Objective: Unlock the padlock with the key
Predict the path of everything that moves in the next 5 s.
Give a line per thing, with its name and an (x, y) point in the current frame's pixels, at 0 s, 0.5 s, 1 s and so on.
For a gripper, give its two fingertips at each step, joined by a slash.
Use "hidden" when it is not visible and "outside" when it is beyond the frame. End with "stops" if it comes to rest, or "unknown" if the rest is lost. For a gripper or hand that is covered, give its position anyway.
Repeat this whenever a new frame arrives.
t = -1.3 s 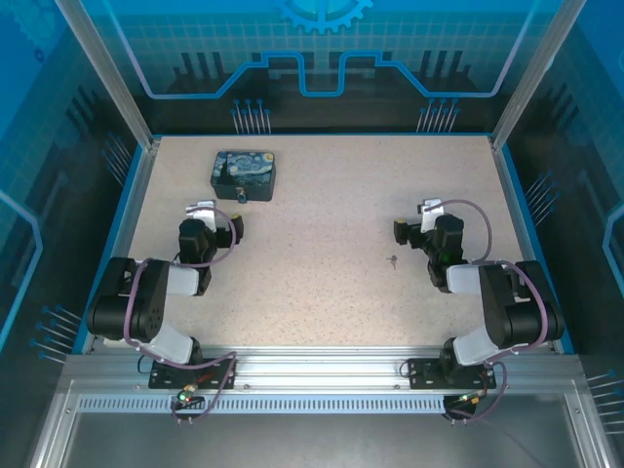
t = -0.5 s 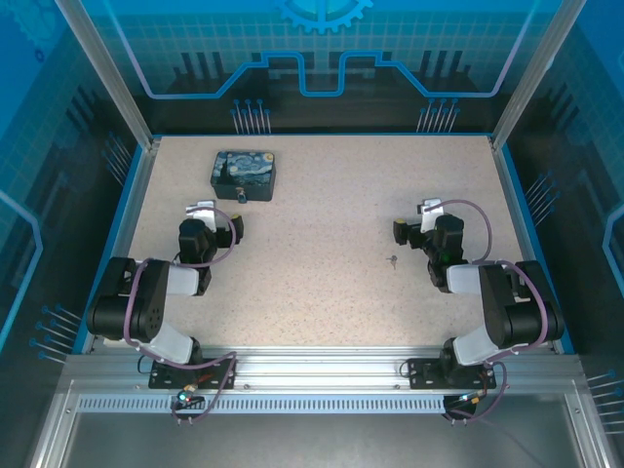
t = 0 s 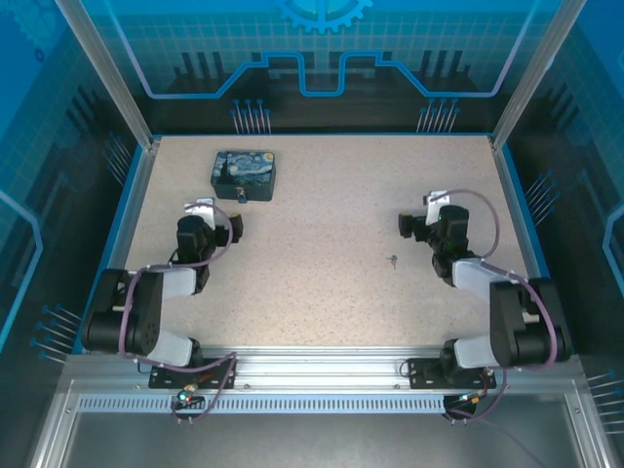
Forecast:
Starry Night tin box: (243, 175) (245, 175) (247, 175) (250, 175) (301, 187) (331, 194) (329, 194) (322, 204) (321, 217) stops
small blue padlock: (242, 198) (243, 198) (244, 198) (246, 198) (299, 210) (331, 217) (329, 218) (322, 228) (320, 242) stops
robot's left gripper: (201, 217)/(233, 216) (196, 159)/(228, 151) (204, 163)/(232, 152) (222, 170)/(248, 159) (286, 185)/(312, 179) (282, 189)/(306, 175) (293, 186)/(315, 171) (291, 206)/(313, 190) (289, 223)/(310, 207) (279, 214)/(299, 197) (279, 206)/(300, 189)
robot's right gripper: (406, 214)/(439, 211) (409, 184)/(442, 191) (395, 201)/(426, 208) (399, 202)/(431, 209) (390, 202)/(419, 212) (368, 175)/(386, 189) (347, 180)/(359, 193) (341, 197)/(352, 206) (334, 210)/(352, 223) (362, 192)/(388, 207) (386, 237)/(400, 242)

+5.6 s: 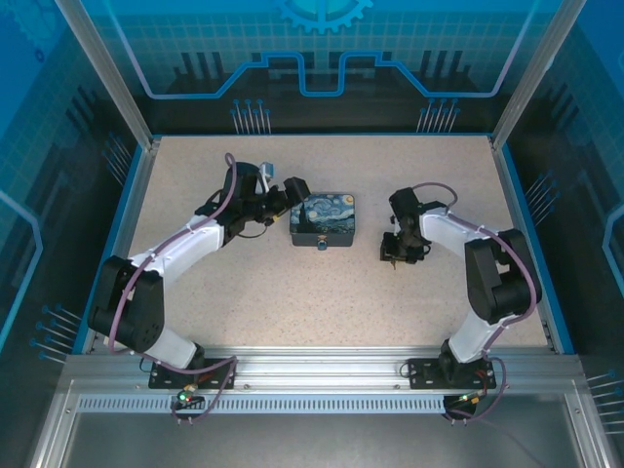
small keys on a ring: (393, 260) (393, 260) (394, 261) (391, 259) (380, 254) (352, 245) (329, 237) (328, 236) stops
robot's left gripper: (287, 208)/(309, 192) (289, 207)/(310, 190) (292, 208)/(313, 192) (293, 209)/(314, 193) (293, 209)/(314, 192) (304, 215)/(323, 200) (321, 216)/(332, 204) (319, 221)/(327, 214) stops
robot's right gripper: (386, 259)/(398, 261) (389, 263)/(400, 263) (391, 261)/(397, 261) (392, 258)/(393, 258) (384, 250)/(384, 250) (360, 239)/(360, 239) (334, 235)/(334, 236) (330, 231)/(331, 231) stops

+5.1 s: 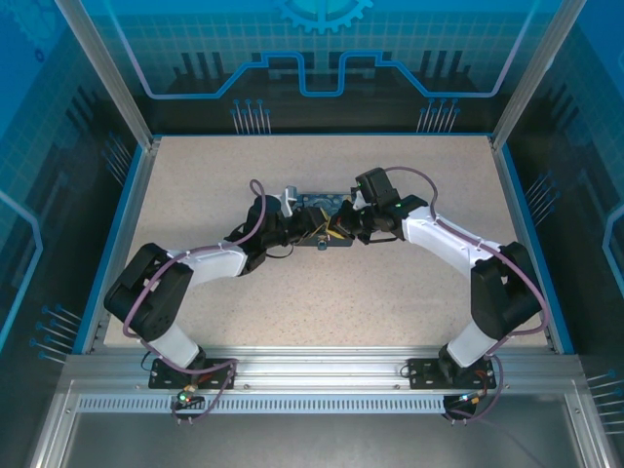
small keys on a ring: (327, 232) (327, 231) (328, 222) (329, 206) (327, 186) (329, 181) (329, 181) (328, 181) (328, 181) (328, 181) (332, 186)
robot's left gripper: (324, 220)/(328, 217) (326, 219)/(327, 217) (325, 219)/(325, 219) (327, 198)/(327, 198) (323, 175)/(323, 175) (325, 171)/(326, 170) stops
robot's right gripper: (329, 230)/(329, 230) (329, 231)/(329, 231) (331, 214)/(353, 232) (361, 195)/(383, 212) (353, 168)/(360, 182) (331, 168)/(333, 175) (328, 173)/(329, 177) (329, 174)/(329, 176) (330, 176)/(330, 176) stops

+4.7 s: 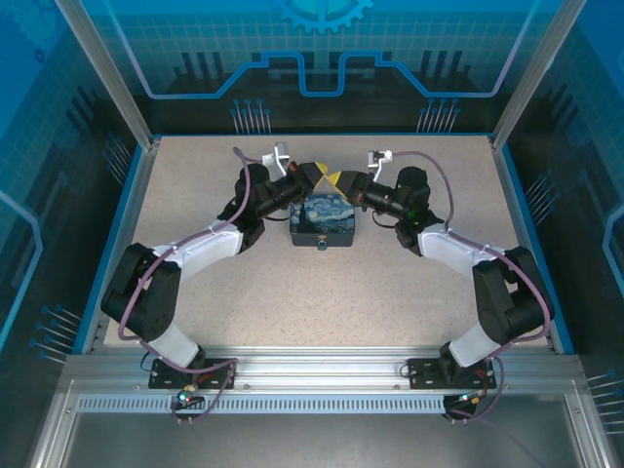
small keys on a ring: (328, 181) (335, 191) (343, 200) (351, 210) (353, 219) (349, 219) (347, 217) stops
robot's left gripper: (326, 169)/(326, 169) (326, 171)/(327, 170) (304, 183)/(322, 168) (281, 213)/(305, 201) (284, 245)/(311, 242) (298, 264)/(324, 269) (305, 253)/(331, 259) (315, 243)/(341, 249) (324, 242)/(349, 249) (325, 238)/(350, 244) (331, 241)/(353, 245)
robot's right gripper: (330, 178)/(331, 180) (332, 183)/(332, 183) (346, 195)/(346, 195) (357, 207)/(357, 208) (357, 214)/(357, 214) (351, 216)/(352, 216) (349, 208)/(349, 208) (347, 206)/(347, 207) (347, 209)/(347, 209) stops

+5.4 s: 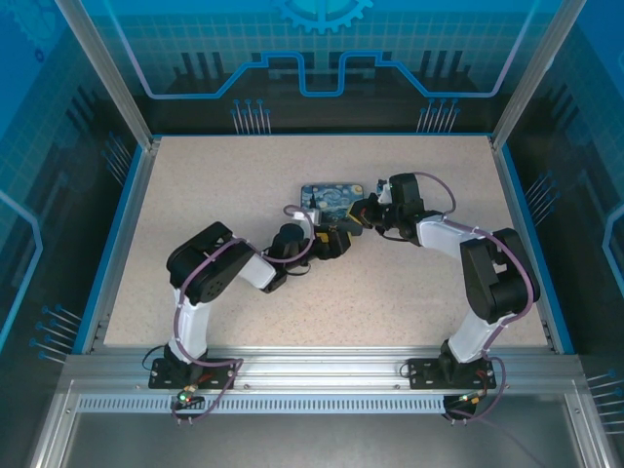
Starry Night tin box: (332, 210) (332, 210) (332, 209) (332, 208) (332, 207) (331, 209) (330, 211) (329, 214) (333, 216) (338, 218) (342, 219)
small blue padlock: hidden hidden hidden hidden hidden hidden hidden (330, 226) (333, 225) (338, 223) (342, 220)
small keys on a ring: (345, 216) (345, 217) (345, 217) (344, 217) (344, 217) (344, 217) (347, 210) (349, 203) (355, 220) (362, 242) (359, 239)
robot's left gripper: (330, 236)/(349, 236) (331, 237)/(351, 239) (332, 236)/(345, 237) (333, 236)/(341, 236) (336, 234)/(339, 235) (337, 238)/(339, 238) (337, 238)/(339, 237) (329, 234)/(331, 233) (327, 239)/(328, 238) (340, 230)/(341, 229) (342, 226)/(343, 225)
robot's right gripper: (349, 212)/(349, 212) (349, 212)/(349, 212) (348, 215)/(348, 215) (348, 214)/(348, 214) (348, 214)/(348, 214) (348, 214)/(349, 214) (348, 213)/(348, 213) (353, 200)/(353, 200) (364, 227)/(364, 227) (365, 241)/(366, 241) (364, 239)/(365, 239)

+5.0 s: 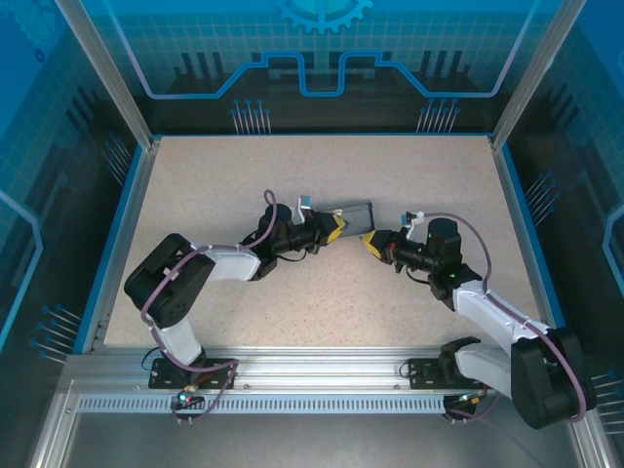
small keys on a ring: (359, 239) (362, 232) (359, 232) (356, 230) (353, 228) (351, 229) (349, 230) stops
robot's right gripper: (364, 239)/(364, 239) (366, 232)/(366, 232) (363, 229)/(363, 229) (362, 226)/(362, 226) (359, 225)/(359, 225) (354, 225)/(354, 225) stops

